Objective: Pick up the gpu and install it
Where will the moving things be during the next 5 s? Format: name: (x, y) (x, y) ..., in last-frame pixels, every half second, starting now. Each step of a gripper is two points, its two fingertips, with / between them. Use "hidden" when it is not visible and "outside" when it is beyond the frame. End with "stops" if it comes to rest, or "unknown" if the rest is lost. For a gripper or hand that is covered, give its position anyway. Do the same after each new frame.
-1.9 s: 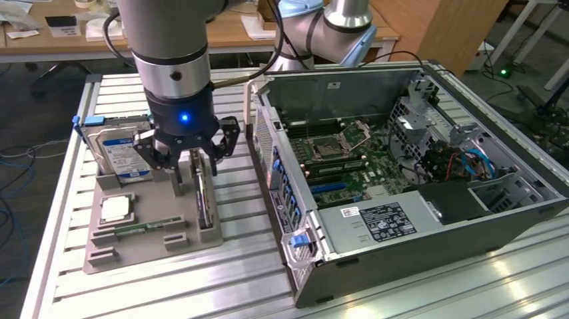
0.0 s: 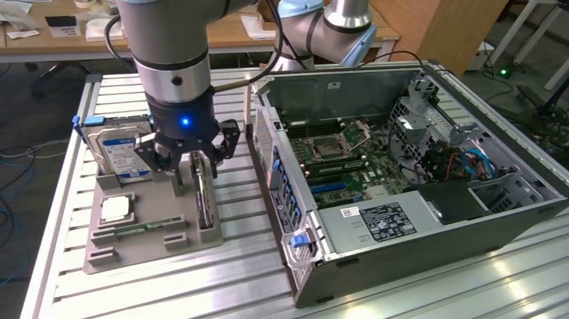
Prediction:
gripper: (212, 175)/(181, 181) (212, 175)/(181, 181) (212, 176)/(181, 182) (212, 178)/(182, 184) (213, 180)/(182, 186) (213, 181)/(183, 187) (214, 182)/(183, 187) (214, 185)/(184, 190) stops

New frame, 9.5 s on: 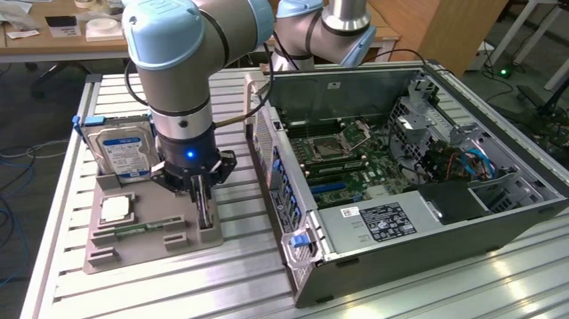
graphics card: (201, 194) (200, 194) (200, 194) (200, 194) (200, 194) (199, 187) (198, 180) (196, 170) (194, 161) (192, 151) (191, 140)
gripper: (207, 196)/(193, 198) (207, 196)/(194, 198) (206, 196)/(195, 198) (206, 196)/(195, 198) (206, 195)/(195, 197) (205, 190)/(194, 191) (204, 181)/(193, 183) (203, 173)/(191, 175) (202, 164)/(190, 165) (200, 154)/(188, 156) (199, 143)/(186, 145)

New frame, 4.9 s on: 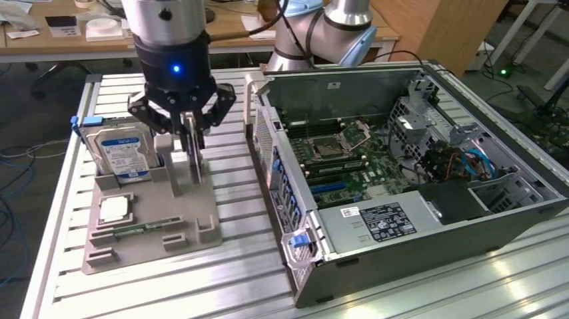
graphics card: (191, 143) (190, 131) (188, 120) (185, 107) (184, 97) (185, 88) (196, 86) (208, 84) (220, 82) (234, 80) (248, 79)
gripper: (199, 145)/(186, 147) (198, 134)/(185, 136) (196, 122)/(182, 124) (195, 112)/(181, 113) (194, 103)/(179, 104) (192, 93)/(177, 94) (192, 90)/(177, 91) (207, 89)/(192, 90) (224, 88)/(209, 89) (239, 87)/(225, 88) (251, 86)/(237, 87)

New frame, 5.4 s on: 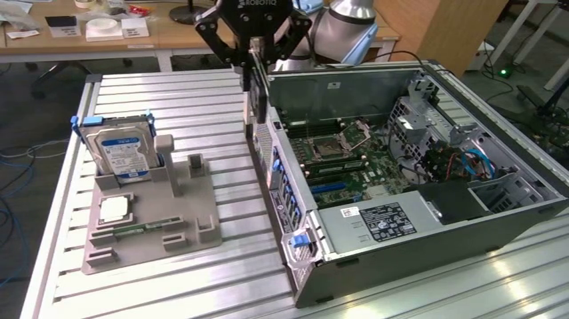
graphics card: (258, 79) (271, 78) (284, 78) (296, 78) (306, 77) (317, 76) (326, 75) (336, 74) (348, 73) (361, 73) (374, 73)
gripper: (259, 86)/(246, 87) (271, 85)/(258, 86) (284, 85)/(271, 85) (295, 84)/(282, 85) (304, 83)/(292, 84) (313, 83)/(301, 83) (321, 82)/(310, 83) (330, 81)/(318, 82) (341, 80)/(330, 81) (352, 80)/(340, 81) (367, 79)/(356, 80)

